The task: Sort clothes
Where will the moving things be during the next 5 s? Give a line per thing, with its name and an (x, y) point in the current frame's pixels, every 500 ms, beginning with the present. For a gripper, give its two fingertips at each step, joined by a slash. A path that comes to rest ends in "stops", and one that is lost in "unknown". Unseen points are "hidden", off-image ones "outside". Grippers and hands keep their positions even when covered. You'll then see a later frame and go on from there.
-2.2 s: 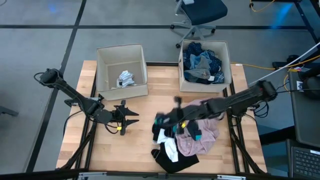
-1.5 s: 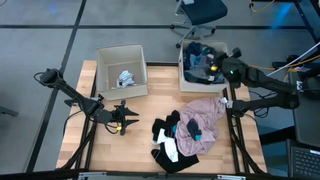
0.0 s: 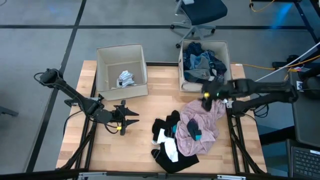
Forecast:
dark grey sock with teal patch: (194, 130) (194, 130) (194, 130) (194, 128) (196, 114) (200, 82) (208, 73) (217, 64) (221, 63) stops
robot's right gripper: (198, 100)/(201, 93) (192, 124)/(193, 117) (190, 131)/(191, 125) (193, 126)/(193, 126) (194, 108)/(194, 108) (206, 73)/(206, 73) (230, 50)/(230, 50) (222, 49)/(223, 48) (212, 54)/(219, 52) (183, 85)/(187, 78) (168, 114)/(169, 106)

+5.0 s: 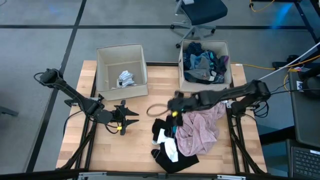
white sock: (169, 145) (169, 145) (168, 144) (159, 126) (144, 96) (139, 73) (137, 62) (134, 74) (133, 83) stops
robot's right gripper: (168, 114)/(169, 106) (170, 145)/(168, 138) (170, 143)/(168, 138) (164, 129)/(164, 128) (149, 91)/(149, 90) (141, 57)/(141, 56) (141, 56)/(142, 54) (140, 61)/(146, 53) (153, 78)/(158, 67) (165, 121)/(164, 110) (166, 138)/(164, 128)

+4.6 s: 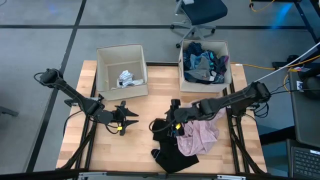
black sock with thin stripes: (170, 134) (170, 134) (170, 134) (170, 134) (170, 134) (170, 132) (160, 108) (141, 75) (132, 74) (132, 76) (133, 77)
robot's left gripper: (139, 116)/(139, 121) (139, 115)/(139, 120) (140, 116)/(140, 120) (160, 126)/(160, 131) (168, 129)/(167, 134) (168, 131)/(168, 132) (159, 103)/(159, 103) (132, 62)/(132, 62) (123, 64)/(123, 64) (124, 69)/(128, 72) (146, 97)/(146, 103)
robot's right gripper: (166, 124)/(165, 114) (165, 139)/(163, 129) (174, 137)/(174, 127) (189, 131)/(190, 121) (191, 130)/(193, 121) (190, 120)/(194, 112) stops

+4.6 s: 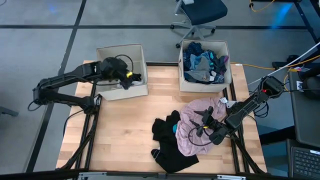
black sock with grey marks: (159, 156) (159, 156) (159, 156) (159, 156) (160, 148) (162, 126) (145, 78) (131, 59) (124, 65) (122, 67) (122, 67)
robot's left gripper: (128, 71)/(132, 75) (147, 106)/(147, 112) (151, 138)/(150, 144) (158, 151)/(156, 157) (154, 152)/(154, 152) (151, 128)/(151, 129) (139, 76)/(139, 76) (123, 56)/(124, 56) (123, 59)/(128, 63) (152, 104)/(152, 111) (166, 128)/(166, 135)

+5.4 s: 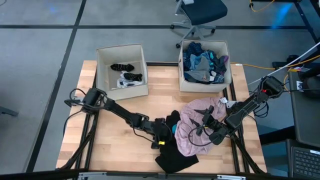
black shirt: (174, 144) (174, 144) (166, 141) (154, 122) (146, 96) (123, 75) (104, 65) (121, 78) (122, 85) stops
teal sock: (178, 130) (178, 130) (174, 127) (172, 120) (171, 108) (173, 105) stops
robot's left gripper: (168, 135)/(167, 141) (167, 137)/(167, 138) (163, 126)/(163, 127) (159, 106)/(159, 107) (144, 78)/(145, 79) (106, 39)/(106, 40) (77, 12)/(78, 13) (112, 35)/(113, 36) (119, 61)/(121, 62) (121, 57)/(126, 61) (121, 98)/(124, 102)

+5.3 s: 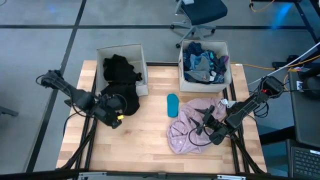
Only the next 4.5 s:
black shirt: (121, 85) (121, 85) (121, 85) (123, 85) (120, 81) (118, 76) (117, 74) (120, 75) stops
robot's left gripper: (121, 109)/(123, 113) (109, 110)/(113, 112) (109, 105)/(113, 108) (125, 103)/(128, 106) (129, 99)/(130, 99) (115, 72)/(116, 72) (98, 59)/(99, 60) (117, 74)/(121, 79) (125, 85)/(128, 90) (145, 96)/(146, 103)

